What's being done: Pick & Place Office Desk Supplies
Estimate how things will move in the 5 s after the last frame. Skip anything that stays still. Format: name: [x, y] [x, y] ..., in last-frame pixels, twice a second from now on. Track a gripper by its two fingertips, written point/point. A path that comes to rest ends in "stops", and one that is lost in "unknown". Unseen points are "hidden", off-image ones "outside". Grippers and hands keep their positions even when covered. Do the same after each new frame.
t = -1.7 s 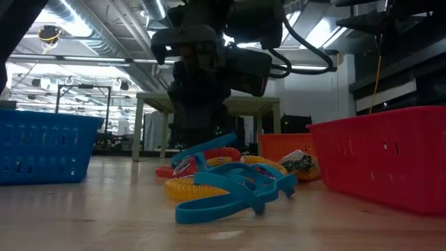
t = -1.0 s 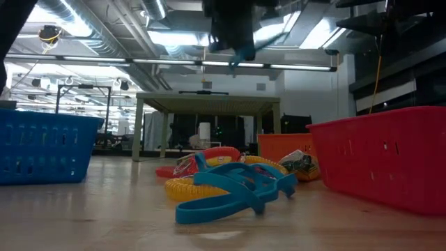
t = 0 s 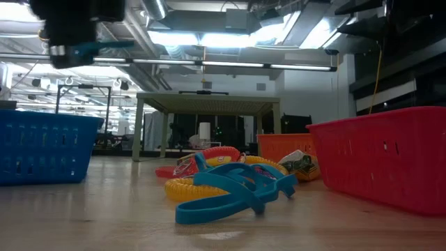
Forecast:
robot's left gripper: [99, 48]/[99, 47] [48, 96]/[45, 88] [75, 78]/[67, 52] [162, 18]/outside [220, 23]/outside [267, 121]/[254, 110] [229, 168]/[202, 157] [222, 194]/[193, 192] [209, 196]/[182, 190] [175, 215]/[162, 215] [286, 44]/[286, 44]
robot's right gripper: [334, 14]/[337, 31] [333, 16]/[335, 33] [333, 16]/[335, 33] [333, 16]/[335, 33] [333, 17]/[335, 34] [335, 9]/[334, 29] [335, 8]/[334, 28] [332, 16]/[331, 35] [330, 22]/[330, 41] stops

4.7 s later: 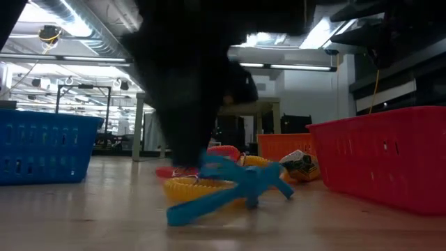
blue rubber band: [224, 196] [251, 209] [277, 221] [298, 231] [298, 231] [298, 231] [298, 231] [298, 231] [298, 231] [298, 231] [336, 176]
robot's left gripper: [183, 176]/[182, 176] [297, 30]/[297, 30] [266, 14]/[266, 13] [156, 26]/[156, 26] [76, 63]/[76, 61] [56, 80]/[57, 58] [94, 36]/outside [181, 82]/[176, 49] [272, 147]/[296, 129] [274, 215]/[310, 223] [267, 247]/[272, 250]
robot's right gripper: [329, 22]/[330, 41] [329, 22]/[329, 40] [329, 22]/[330, 41] [329, 23]/[329, 42] [327, 28]/[330, 45] [327, 31]/[330, 47] [327, 31]/[330, 47] [327, 29]/[330, 46] [333, 32]/[333, 50] stops

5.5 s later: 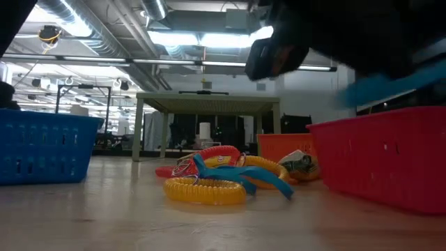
blue rubber band: [399, 82] hidden hidden hidden hidden hidden [54, 42] hidden hidden hidden hidden
robot's left gripper: [431, 58]/[431, 58] outside outside outside outside outside [82, 55]/[82, 55] [58, 98]/[57, 94] [86, 30]/[79, 4] [162, 50]/[156, 28] [198, 126]/[184, 123]
robot's right gripper: [333, 31]/[333, 50] [332, 32]/[333, 50] [332, 33]/[333, 51] [331, 34]/[333, 52] [329, 36]/[332, 54] [328, 38]/[332, 54] [326, 44]/[331, 60] [323, 52]/[329, 69] stops

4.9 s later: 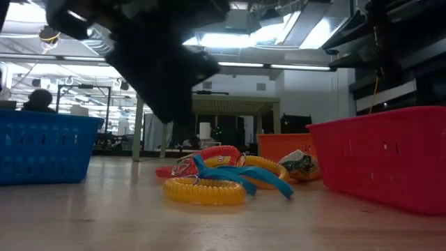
blue rubber band: [224, 174] [224, 174] [223, 175] [223, 176] [222, 176] [224, 160] [216, 102] [140, 94] [64, 87] [51, 94] hidden
robot's left gripper: [185, 124]/[170, 121] [203, 143]/[187, 142] [197, 169]/[180, 171] [211, 163]/[197, 164] [195, 169]/[187, 170] [204, 150]/[204, 150] [204, 60]/[204, 60] [168, 27]/[168, 27] [41, 45]/[41, 45] [42, 83]/[40, 80] [69, 101]/[68, 95]
robot's right gripper: [322, 49]/[327, 66] [323, 49]/[328, 66] [323, 49]/[328, 67] [323, 49]/[328, 67] [323, 51]/[328, 68] [323, 51]/[328, 68] [323, 52]/[328, 68] [323, 54]/[329, 71] [321, 64]/[328, 80] [319, 67]/[326, 84] [318, 67]/[326, 83]

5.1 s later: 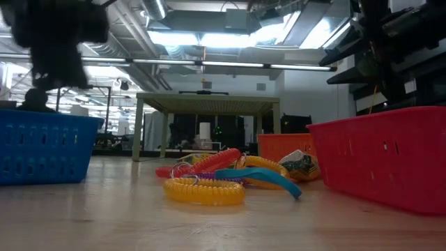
blue rubber band: [259, 180] [259, 180] [259, 180] [259, 180] [259, 182] [253, 182] [232, 147] [207, 103] [183, 59] [139, 50] [83, 53]
robot's left gripper: [84, 88]/[83, 80] [191, 38]/[192, 21] [261, 110]/[256, 91] [283, 164]/[283, 154] [259, 188]/[255, 187] [255, 207]/[253, 206] [307, 84]/[307, 84] [248, 79]/[248, 79] [212, 37]/[212, 37] [173, 45]/[173, 45] [85, 37]/[85, 37]
robot's right gripper: [318, 67]/[326, 83] [320, 67]/[327, 84] [323, 67]/[329, 85] [327, 67]/[331, 86] [327, 68]/[331, 86] [322, 70]/[327, 87] [316, 60]/[321, 79] [313, 57]/[318, 75] stops

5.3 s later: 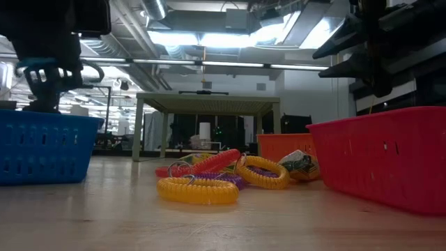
blue rubber band: [59, 72] [33, 94] hidden hidden hidden hidden hidden hidden hidden hidden hidden
orange plastic basket: [296, 152] [296, 152] [296, 152] [296, 152] [296, 152] [296, 152] [296, 152] [296, 152] [294, 152] [290, 152] [286, 151]
robot's left gripper: [72, 57]/[72, 56] [34, 85]/[34, 84] [15, 115]/[10, 95] [111, 36]/outside outside [108, 30]/[105, 9] [88, 63]/[87, 46] [94, 68]/[94, 50] [96, 65]/[95, 47] stops
robot's right gripper: [312, 59]/[318, 76] [312, 59]/[318, 76] [311, 57]/[317, 75] outside [255, 18]/[256, 33] [235, 62]/[235, 76] [235, 136]/[236, 144] [221, 133]/[224, 142] [212, 158]/[220, 164] [218, 178]/[227, 182] [202, 156]/[203, 157]

